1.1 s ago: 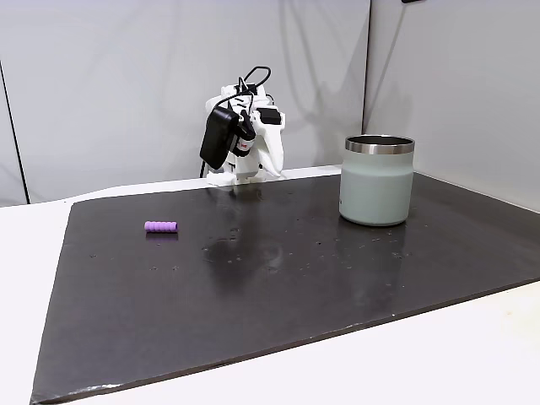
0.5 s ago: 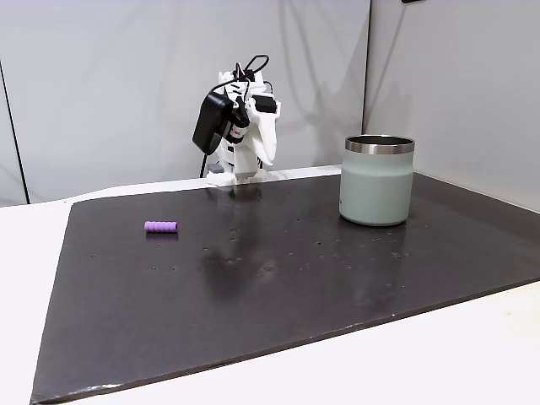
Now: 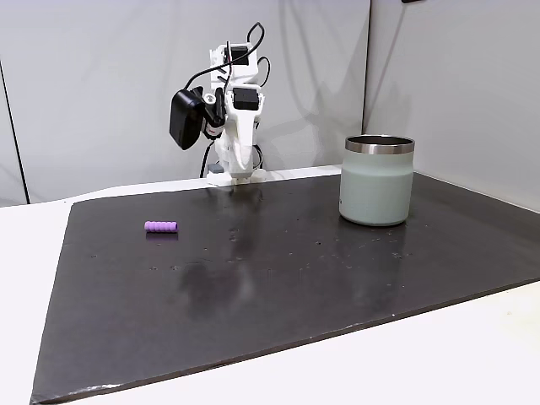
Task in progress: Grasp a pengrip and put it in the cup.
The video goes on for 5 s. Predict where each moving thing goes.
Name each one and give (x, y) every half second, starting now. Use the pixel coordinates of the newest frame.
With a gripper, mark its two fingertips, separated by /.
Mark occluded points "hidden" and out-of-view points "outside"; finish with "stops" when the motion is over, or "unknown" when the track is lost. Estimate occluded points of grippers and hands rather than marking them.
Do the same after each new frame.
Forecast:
purple pen grip: (161, 227) (161, 227) (161, 227) (161, 227) (161, 227) (172, 217) (225, 174) (312, 120) (384, 100) (390, 115) hidden
white robot gripper: (245, 169)/(243, 167) (205, 195)/(206, 190) (177, 208)/(181, 204) (163, 215)/(168, 211) (156, 232)/(160, 223) (168, 220)/(170, 215) (221, 177)/(220, 173) (310, 120)/(304, 120) (386, 99)/(375, 100) (398, 107)/(381, 116) (408, 101)/(381, 117)

